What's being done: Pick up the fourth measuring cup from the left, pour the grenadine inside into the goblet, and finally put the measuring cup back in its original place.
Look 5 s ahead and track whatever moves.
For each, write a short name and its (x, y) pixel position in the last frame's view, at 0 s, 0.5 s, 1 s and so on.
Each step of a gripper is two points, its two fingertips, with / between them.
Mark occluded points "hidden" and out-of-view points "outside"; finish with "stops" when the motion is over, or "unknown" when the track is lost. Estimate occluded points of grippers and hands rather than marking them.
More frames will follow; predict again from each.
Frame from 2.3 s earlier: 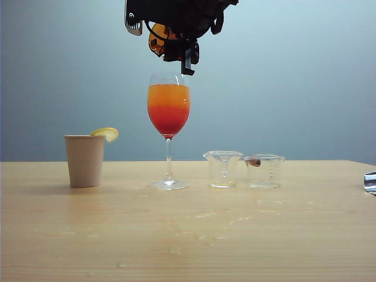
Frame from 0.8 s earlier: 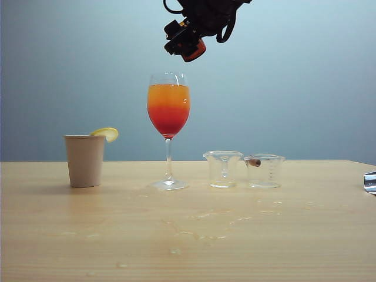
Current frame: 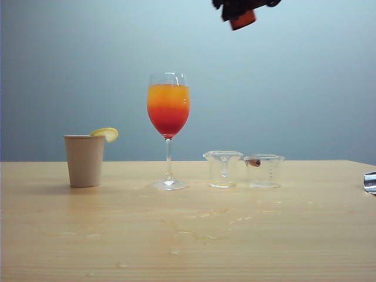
amber measuring cup: (239, 13) (277, 27) (294, 78) (308, 107) (319, 133) (316, 156) (315, 167) (314, 168) stops
black robot gripper: (227, 14)/(246, 7) (263, 27)/(286, 21) (279, 77)/(303, 72) (292, 106)/(318, 102) (302, 132)/(328, 130) (299, 156)/(325, 154) (298, 167)/(326, 164) (298, 166)/(329, 164) (303, 150)/(335, 147) (310, 110)/(337, 108) outside

